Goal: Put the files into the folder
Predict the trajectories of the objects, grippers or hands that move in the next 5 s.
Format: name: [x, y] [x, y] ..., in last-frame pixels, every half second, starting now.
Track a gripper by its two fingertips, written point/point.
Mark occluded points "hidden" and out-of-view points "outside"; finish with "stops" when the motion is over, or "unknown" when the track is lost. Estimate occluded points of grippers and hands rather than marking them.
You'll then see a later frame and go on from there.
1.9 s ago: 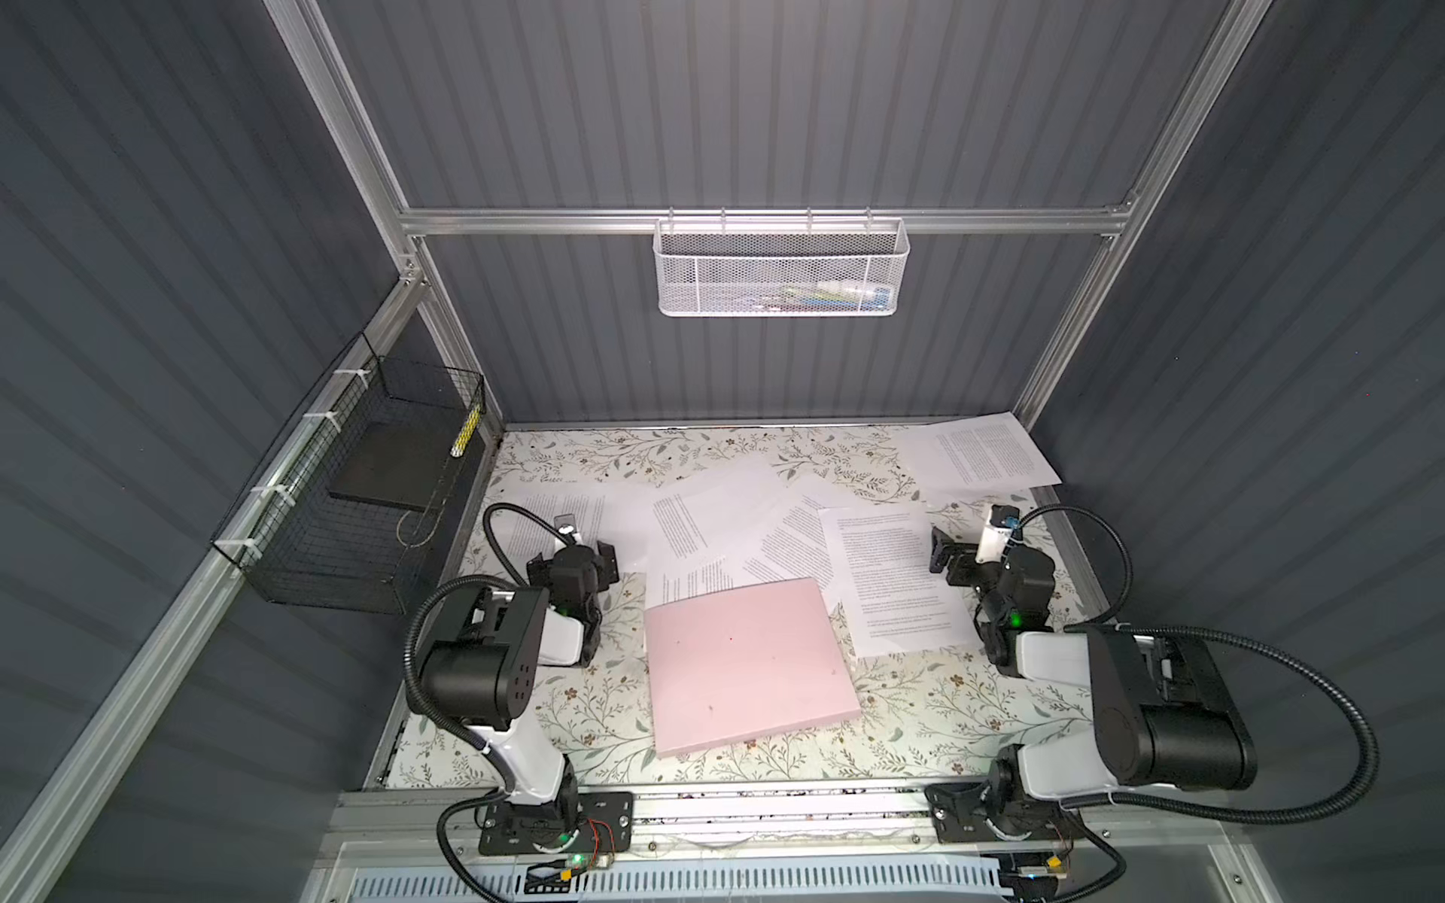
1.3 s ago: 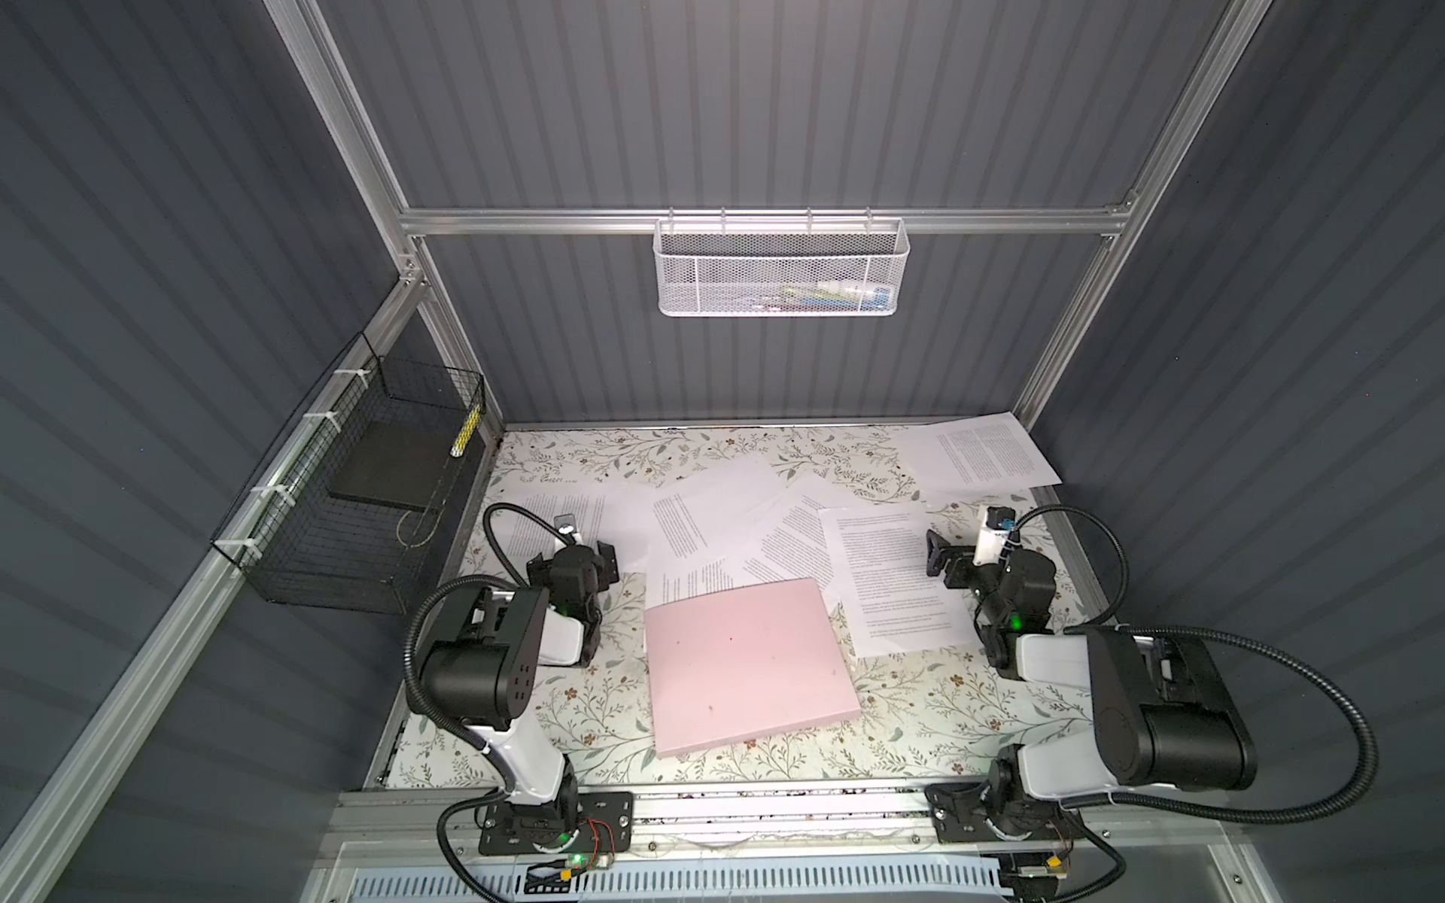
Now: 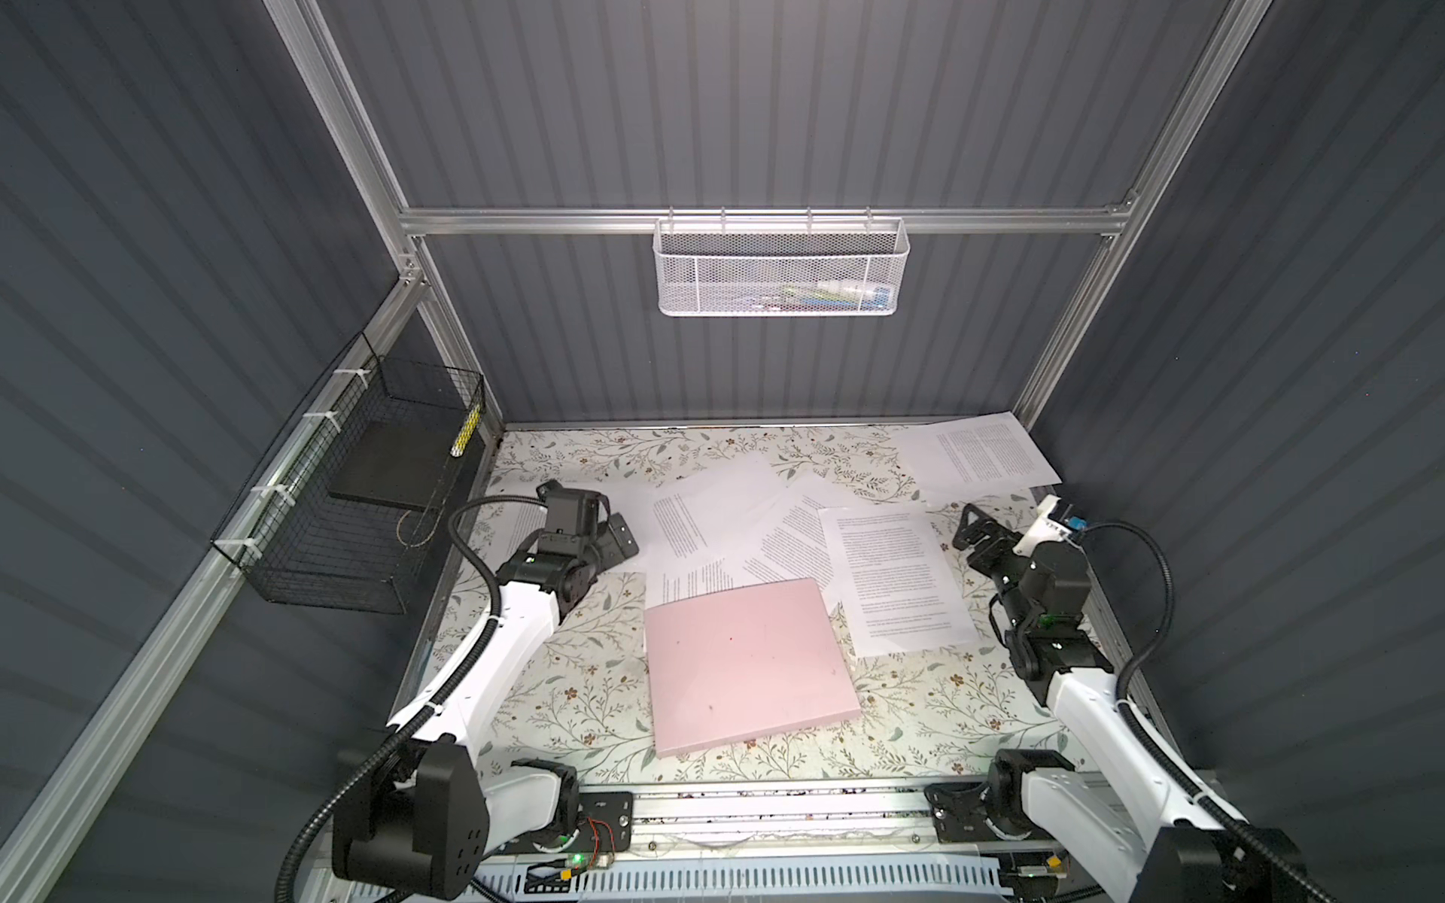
pink folder: [750, 664] [750, 664] [750, 664] [747, 661] [736, 656] [732, 648] [739, 611] [810, 543] [839, 553] [830, 559] [822, 564]
printed white sheet: [716, 510] [716, 510] [716, 510] [716, 510] [716, 510] [716, 510] [716, 509] [723, 492] [727, 485] stops
printed white sheet: [802, 544] [802, 544] [802, 544] [802, 544] [802, 544] [802, 544] [802, 544] hidden [829, 524] stops
printed white sheet: [729, 610] [729, 610] [729, 610] [729, 610] [729, 610] [729, 610] hidden [730, 597] [738, 584] stops
robot's left gripper: [567, 558]/[620, 531] [610, 668]/[660, 638] [633, 675]/[680, 644] [644, 669]/[691, 641] [640, 657]/[689, 633] [635, 652]/[685, 630] [599, 575]/[656, 553] [579, 566]/[639, 543] [620, 571]/[673, 547] [659, 516]/[697, 484] [719, 521]/[740, 509]
robot's right gripper: [970, 506]/[1015, 529] [860, 611]/[884, 616] [835, 653]/[855, 658] [824, 652]/[835, 655] [819, 650]/[822, 650] [804, 645]/[805, 645] [807, 621]/[807, 621] [857, 572]/[857, 572] [821, 584]/[821, 584] [783, 614]/[783, 614] [779, 617]/[779, 617]

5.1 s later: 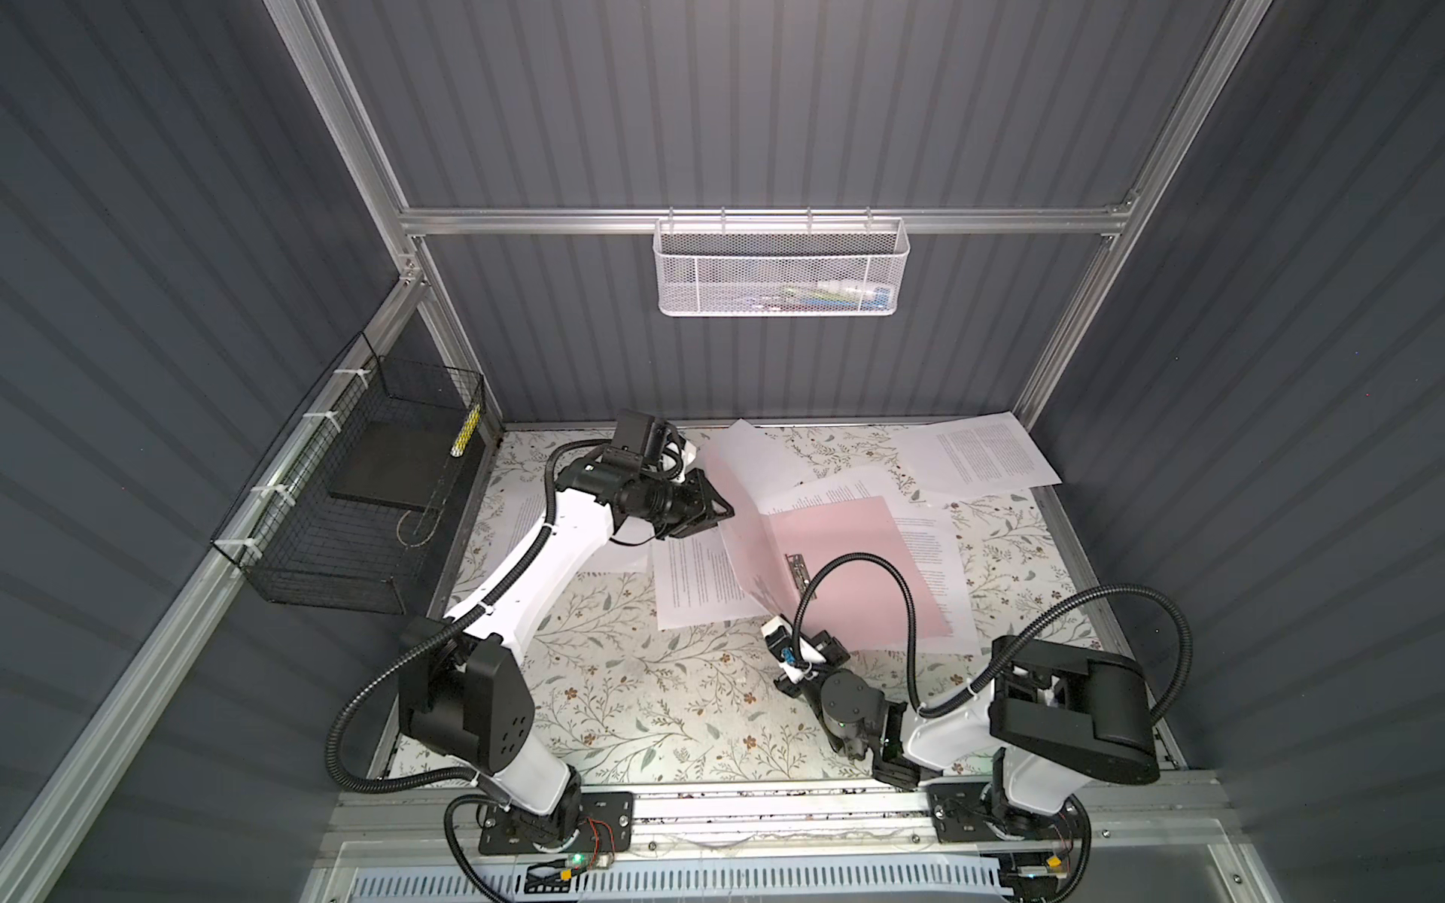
pink folder: [822, 564] [812, 569] [753, 558] [709, 592] [759, 575] [791, 572] [799, 579] stops
printed white sheet: [569, 526] [569, 526] [571, 525] [594, 526] [632, 531] [652, 537] stops
printed white sheet: [731, 483] [731, 483] [731, 483] [743, 482] [772, 478] [791, 473] stops
printed white sheet: [829, 519] [829, 519] [829, 519] [835, 519] [851, 517] stops
robot's left gripper: [722, 520]/[734, 512] [734, 512]/[735, 512] [663, 505]/[664, 504] [611, 578]/[612, 577] [665, 584]/[666, 584] [690, 558]/[691, 558] [695, 562]/[696, 562] [688, 573]/[689, 573] stops
robot's right gripper: [779, 617]/[779, 617] [769, 626]/[820, 585] [801, 611]/[846, 582] [780, 596]/[823, 584] [811, 583]/[855, 581] [879, 542]/[934, 549] [807, 576]/[839, 572] [795, 612]/[808, 611] stops

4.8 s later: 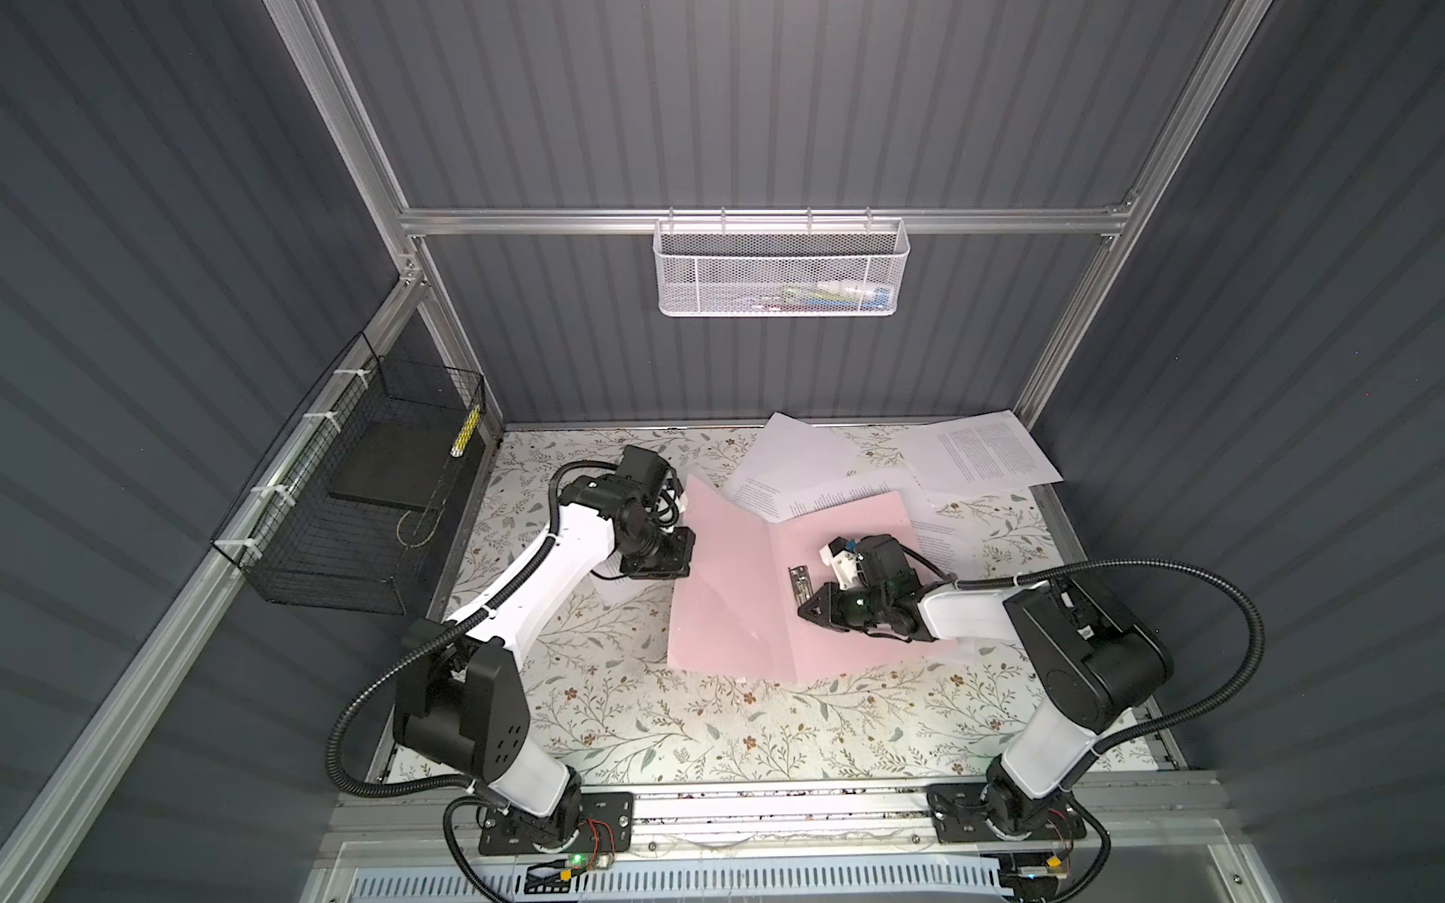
printed white sheet: [659, 540] [659, 540] [659, 540] [659, 540] [659, 540] [659, 540] [659, 540] [659, 540] [659, 540] [687, 523] [715, 507]
robot's left gripper: [687, 573]/[688, 573] [679, 573]/[680, 573] [672, 573]/[673, 573] [671, 568]/[671, 569] [672, 583]/[673, 583] [672, 588]/[673, 588] [607, 563]/[655, 559] [569, 566]/[619, 536] [594, 563]/[636, 532] [610, 530]/[648, 502] [655, 493]/[692, 473]
robot's right gripper: [800, 609]/[803, 610] [800, 608]/[800, 609] [799, 606]/[799, 606] [797, 593]/[797, 594] [809, 604]/[813, 606] [811, 601]/[821, 605] [829, 612]/[857, 621] [831, 598]/[862, 607] [802, 515]/[837, 518] [778, 502]/[812, 507] [778, 485]/[814, 494]

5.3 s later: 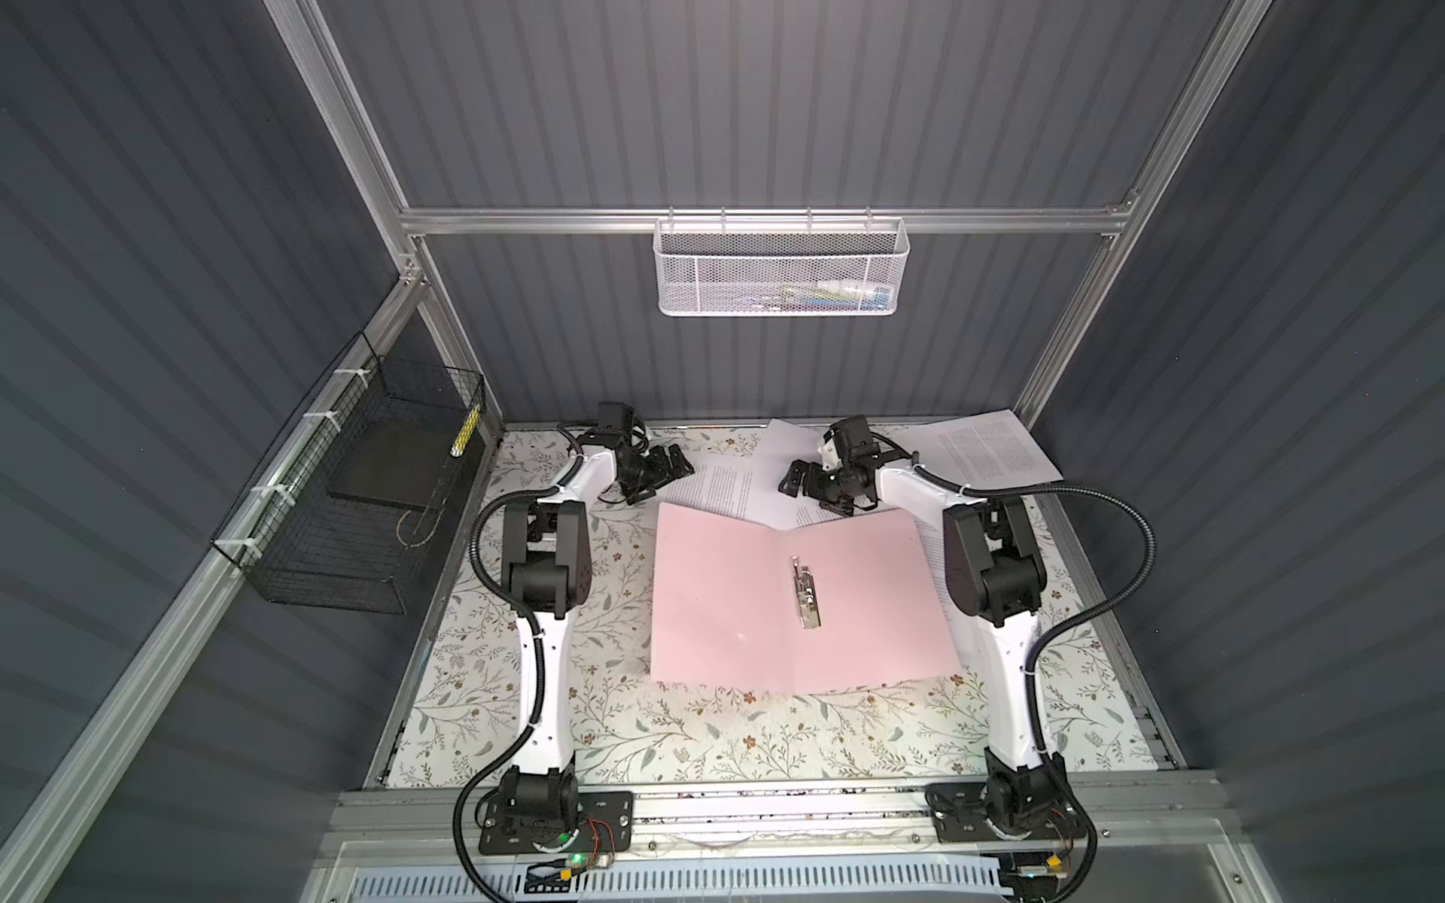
printed white sheet: [731, 497] [748, 492] [751, 481] stops
printed white sheet: [806, 474] [806, 475] [805, 477] [800, 479] [795, 481] [789, 482] [783, 483] [776, 484] [770, 486] stops
robot's left gripper: [658, 492]/[694, 472] [680, 487]/[715, 469] [688, 485]/[723, 468] [688, 485]/[723, 468] [689, 473]/[723, 454] [691, 471]/[723, 450] [693, 471]/[725, 453] [693, 471]/[725, 453] [693, 471]/[725, 453] [692, 471]/[725, 453] [680, 481]/[714, 459]
robot's right gripper: [782, 486]/[819, 499] [780, 470]/[816, 488] [774, 474]/[801, 493] [782, 491]/[804, 512] [813, 467]/[839, 491] [815, 452]/[842, 480] [811, 442]/[839, 471] [794, 450]/[822, 476] [798, 469]/[816, 484] [811, 468]/[815, 471] [822, 445]/[822, 445]

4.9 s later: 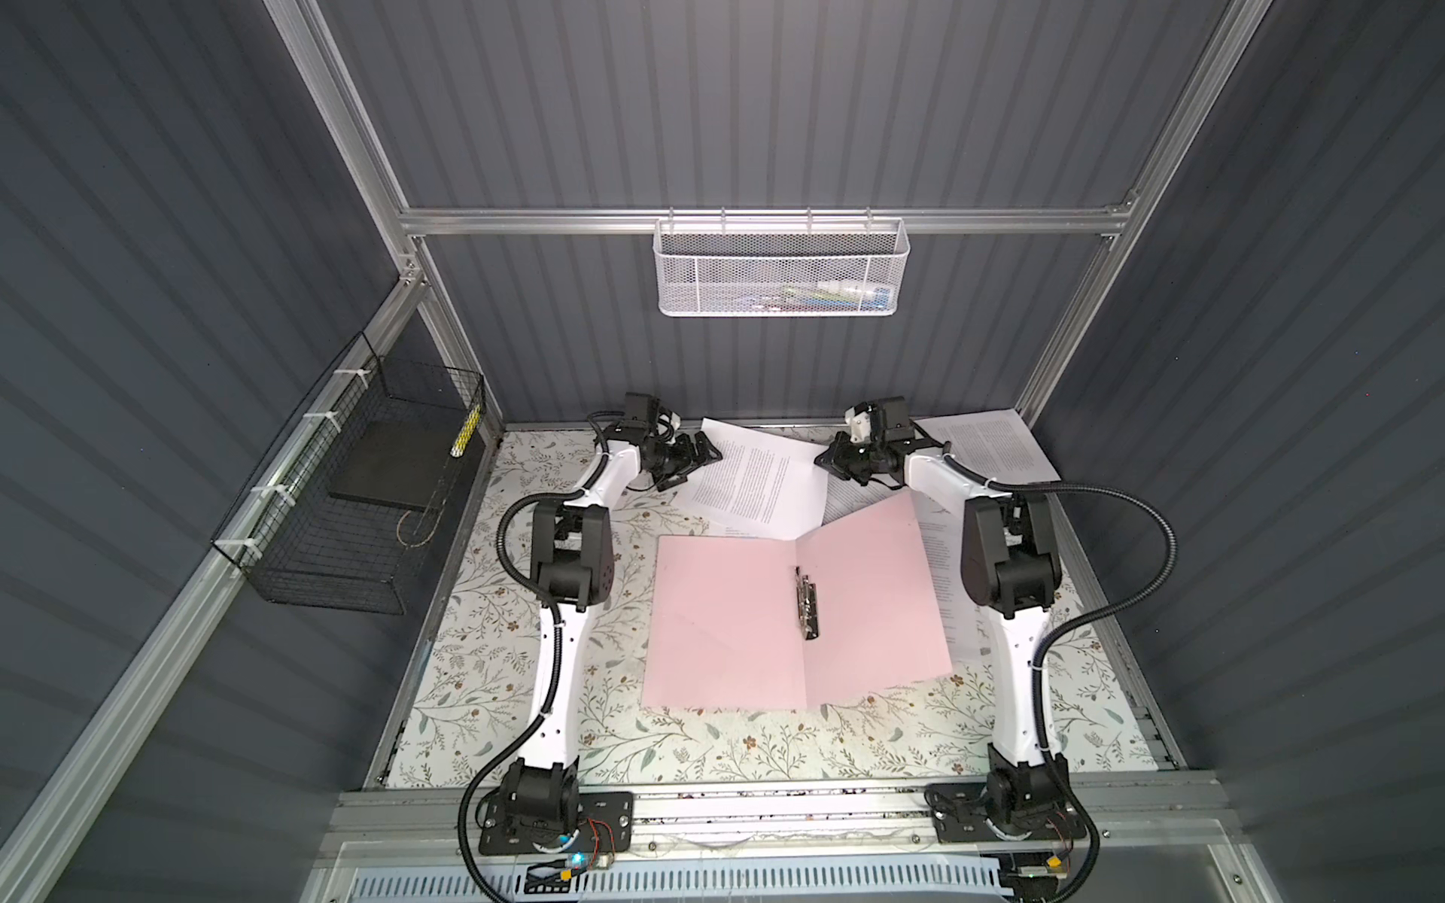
printed white sheet: [759, 481] [779, 500] [799, 519] [808, 572] [826, 588] [817, 598] [811, 600] stops
robot's left gripper: [685, 475]/[718, 455] [621, 501]/[663, 474] [615, 606]/[660, 578] [641, 598]/[689, 578] [750, 621]/[799, 610] [763, 597]/[811, 581] [754, 609]/[802, 596] stops
robot's right gripper: [818, 458]/[818, 458] [853, 386]/[853, 386] [820, 476]/[820, 476] [857, 593]/[857, 593] [880, 613]/[880, 613] [869, 630]/[869, 630] [854, 624]/[872, 640] [868, 591]/[909, 617] [839, 570]/[878, 584] [823, 578]/[841, 584] [828, 575]/[835, 577]

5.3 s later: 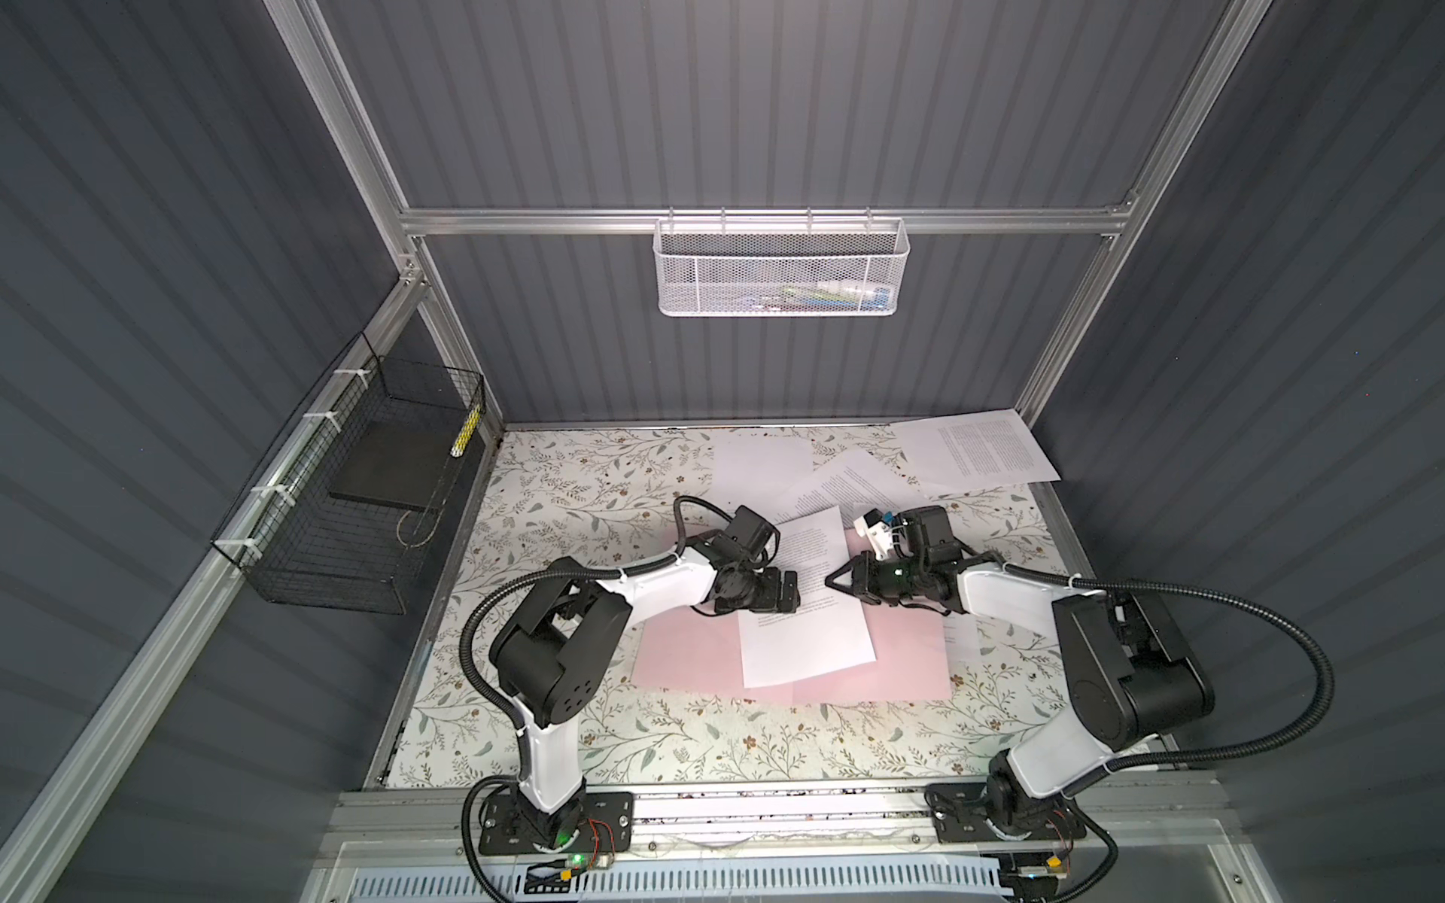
printed white sheet: [804, 596] [809, 596] [820, 598] [824, 596] [810, 566] [789, 545] [763, 547] [752, 561] [746, 576] stops
robot's left gripper: [746, 602]/[796, 601] [729, 567]/[782, 564] [612, 585]/[659, 561] [651, 586]/[674, 568] [662, 593]/[682, 576] stops
robot's right gripper: [828, 579]/[832, 581] [849, 592]/[849, 592] [857, 598]/[857, 598] [860, 593]/[860, 593] [851, 571]/[851, 571] [809, 539]/[809, 539] [790, 547]/[790, 547] [787, 565]/[787, 565] [786, 578]/[787, 578] [776, 583]/[776, 583] [774, 581]/[774, 581]

